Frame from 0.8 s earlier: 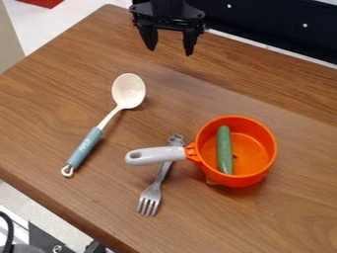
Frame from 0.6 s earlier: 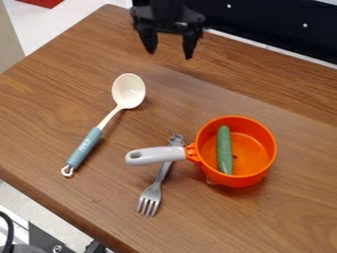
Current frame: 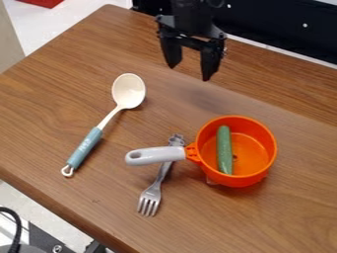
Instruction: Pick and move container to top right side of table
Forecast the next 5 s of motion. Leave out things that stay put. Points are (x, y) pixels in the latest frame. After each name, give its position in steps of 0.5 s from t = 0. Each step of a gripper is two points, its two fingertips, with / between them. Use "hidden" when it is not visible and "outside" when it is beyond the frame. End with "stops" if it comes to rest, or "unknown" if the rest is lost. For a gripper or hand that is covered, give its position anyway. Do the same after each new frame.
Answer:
orange pan with grey handle: (225, 152) (225, 152) (225, 152) (225, 152) (225, 152) (230, 152) (235, 147) (241, 131) (247, 99) (256, 80) (259, 77)
green cucumber: (225, 149) (225, 149) (225, 149) (225, 149) (226, 151) (233, 152) (240, 147) (244, 131) (249, 99) (259, 79) (261, 76)
black robot gripper: (172, 68)/(206, 81) (195, 77)/(223, 95) (206, 99)/(231, 123) (207, 109)/(232, 134) (210, 111)/(233, 137) (214, 122)/(227, 135) (218, 124)/(223, 130) (217, 112)/(223, 117) (214, 88)/(222, 90) (225, 72)/(233, 73) (224, 69)/(236, 71)

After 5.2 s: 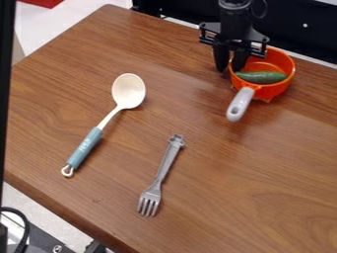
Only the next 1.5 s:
black robot gripper: (221, 72)/(236, 73) (216, 66)/(244, 71) (207, 66)/(243, 75) (192, 75)/(229, 87)

